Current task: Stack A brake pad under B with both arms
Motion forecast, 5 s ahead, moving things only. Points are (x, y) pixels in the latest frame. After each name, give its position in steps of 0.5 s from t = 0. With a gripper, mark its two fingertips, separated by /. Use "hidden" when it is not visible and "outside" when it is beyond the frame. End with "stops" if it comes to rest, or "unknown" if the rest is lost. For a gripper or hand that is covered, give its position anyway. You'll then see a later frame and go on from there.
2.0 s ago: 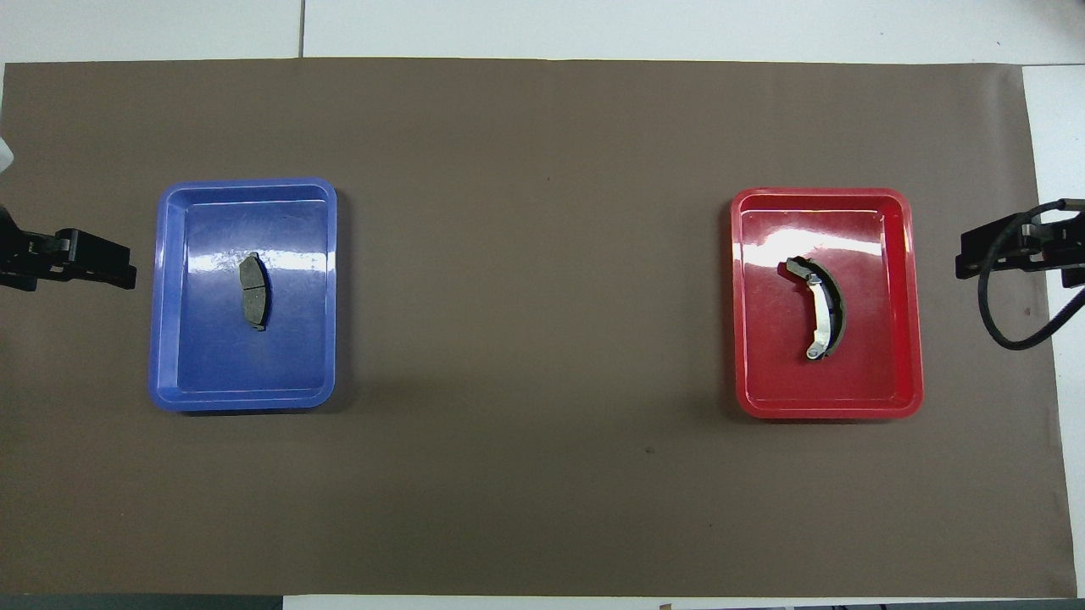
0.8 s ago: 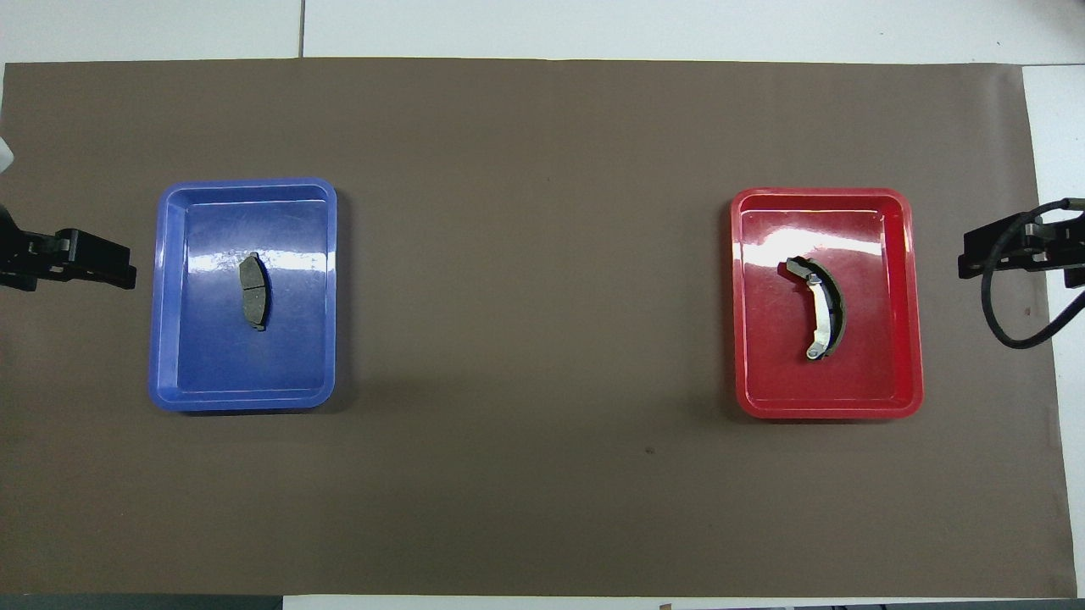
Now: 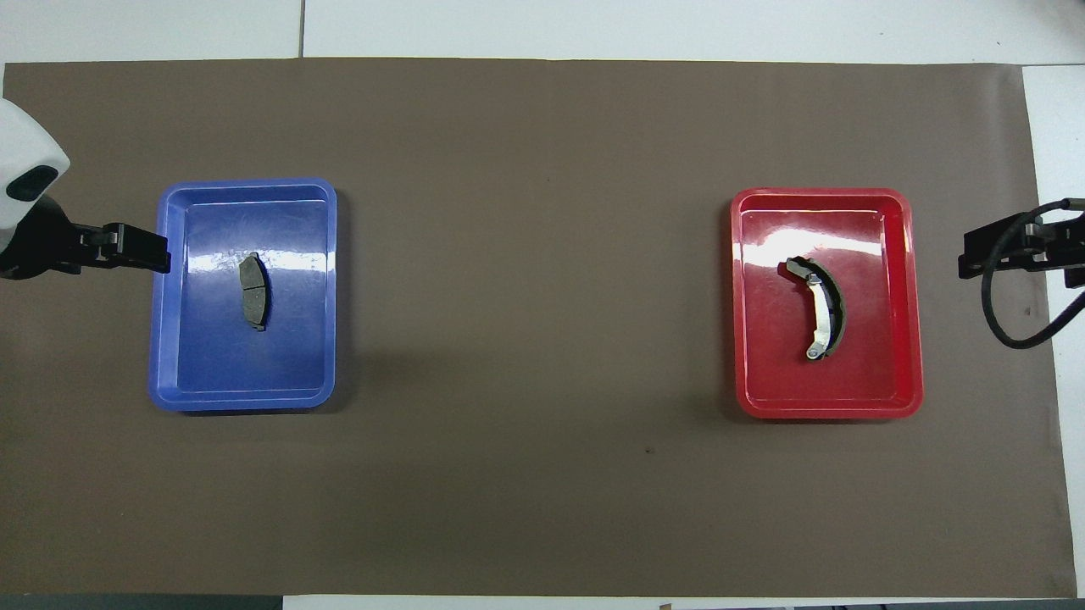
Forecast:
small dark brake pad: (254, 291) (254, 291) (254, 291) (254, 291) (254, 291) (261, 291) (302, 250) (400, 271) hidden (490, 312) (490, 312)
robot's left gripper: (154, 258)/(70, 261) (222, 260)/(153, 262) (262, 285)/(203, 288) (265, 296)/(209, 301) (274, 295)/(221, 300) (269, 297)/(244, 299) (304, 255)/(277, 254) (440, 288)/(415, 288) (500, 318)/(477, 317) (503, 310)/(450, 309) (349, 267)/(282, 263)
robot's right gripper: (1071, 275)/(969, 267) (1071, 275)/(969, 267) (1071, 275)/(969, 267) (1071, 275)/(969, 267) (1071, 275)/(969, 267) (1071, 275)/(969, 267) (1072, 275)/(970, 267) (1049, 262)/(953, 253) (940, 270)/(865, 268) (879, 292)/(816, 291) (863, 296)/(803, 300)

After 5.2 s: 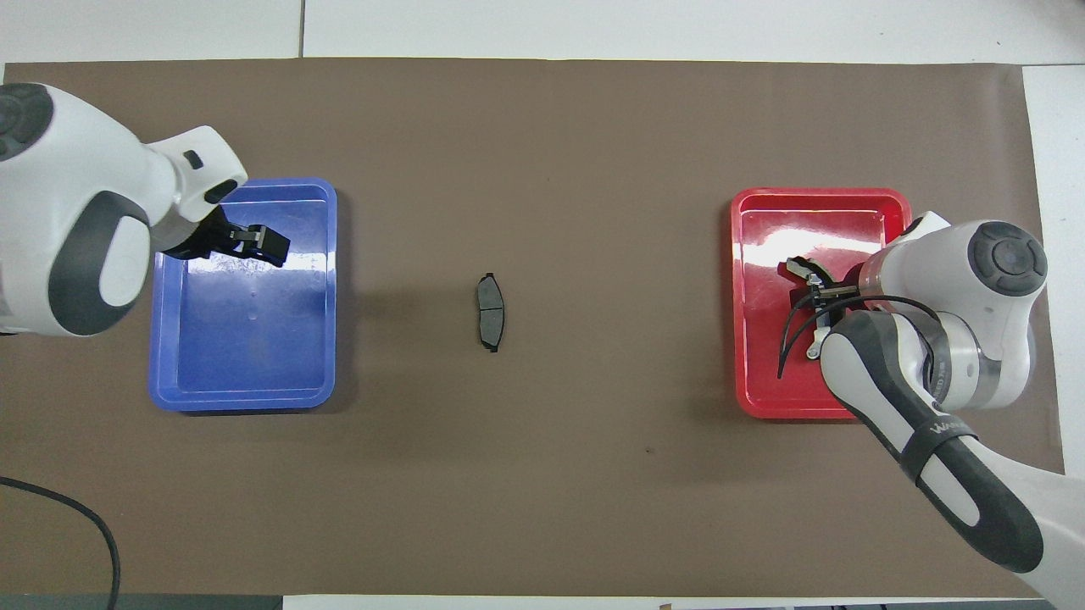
curved brake shoe with silver rib: (820, 307) (821, 305) (822, 304) (760, 291) (649, 278) (546, 281) hidden hidden hidden hidden hidden
robot's left gripper: (273, 253)/(205, 247) (146, 272)/(68, 265) (132, 306)/(51, 298) (130, 286)/(46, 281) (122, 276)/(35, 282) stops
robot's right gripper: (860, 297)/(801, 301) (846, 301)/(806, 304) (839, 302)/(813, 304) (821, 268)/(791, 272) (686, 273)/(656, 276) (566, 284)/(538, 284) (536, 288)/(509, 290) (526, 294)/(499, 296) stops

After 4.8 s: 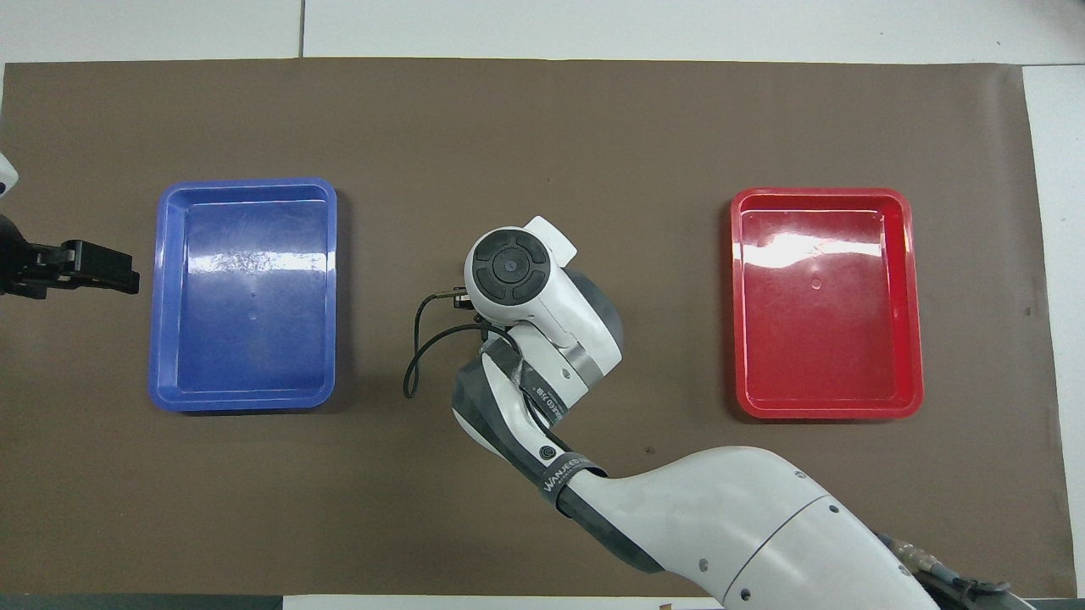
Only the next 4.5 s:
robot's right gripper: (521, 300)/(494, 302) (523, 300)/(495, 300) (544, 291)/(484, 289) (713, 208)/(641, 193) (916, 189)/(829, 181) (1034, 241)/(933, 231) (1038, 251)/(939, 239) (1044, 261)/(946, 247) (1040, 264)/(942, 250) (1065, 264)/(964, 253)

